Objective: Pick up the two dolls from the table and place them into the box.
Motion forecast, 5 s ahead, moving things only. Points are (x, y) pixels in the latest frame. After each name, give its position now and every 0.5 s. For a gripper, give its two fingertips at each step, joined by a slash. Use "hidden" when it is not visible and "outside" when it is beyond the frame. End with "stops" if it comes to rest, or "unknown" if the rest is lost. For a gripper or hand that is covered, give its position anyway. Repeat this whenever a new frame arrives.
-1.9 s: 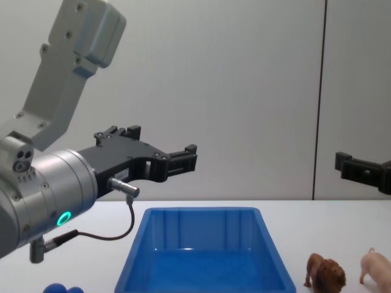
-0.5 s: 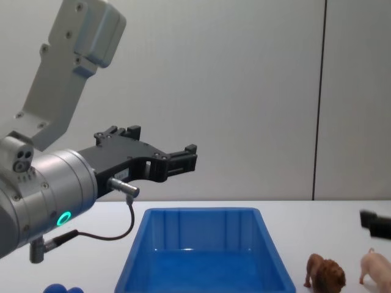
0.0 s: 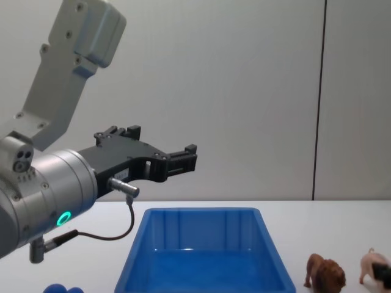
pink toy pig: (379, 271) (379, 271) (374, 264) (360, 217) (305, 173) (217, 255) (198, 266) stops
brown toy lion: (325, 275) (325, 275) (325, 275) (325, 275) (325, 275) (325, 275) (325, 275) (325, 275) (325, 275) (325, 271) (326, 260)
right gripper: (377, 270)/(390, 249) (373, 287)/(390, 265) (377, 278)/(390, 265) (360, 227)/(385, 218) (307, 182)/(331, 173) (241, 187)/(268, 176) (238, 192)/(280, 175) (281, 217)/(324, 197) (311, 245)/(353, 225) (317, 263)/(354, 244) (318, 255)/(347, 241)

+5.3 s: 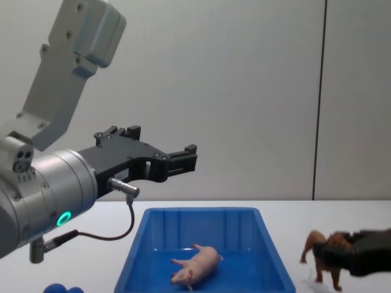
pink toy pig: (198, 266) (198, 266) (201, 267) (206, 268) stops
brown toy lion: (327, 254) (291, 206) (230, 214) (171, 276) (170, 287) stops
blue rounded toy: (63, 291) (63, 291) (63, 291) (63, 291) (63, 291) (63, 291) (63, 291) (63, 291) (63, 291) (74, 276) (101, 237)
left gripper: (135, 131)/(192, 151) (135, 131)/(192, 151) (135, 131)/(192, 151) (135, 131)/(192, 151) (133, 131)/(189, 151) (126, 132)/(183, 152) (67, 167)/(127, 187) (54, 213)/(112, 228) (40, 259)/(97, 269) (45, 271)/(97, 279) (78, 232)/(122, 242)
right gripper: (318, 250)/(343, 239) (282, 202)/(306, 189) (245, 183)/(274, 166) (238, 198)/(275, 174) (272, 199)/(311, 172) (301, 199)/(340, 172) (309, 199)/(348, 172) stops

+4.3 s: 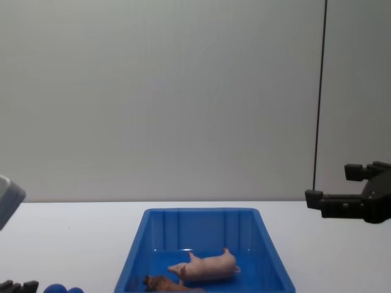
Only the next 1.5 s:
blue rounded toy: (63, 291) (90, 252) (117, 213) (145, 175)
left gripper: (32, 287)/(87, 292) (65, 248)/(112, 257) (97, 209)/(137, 221) (130, 170)/(162, 184)

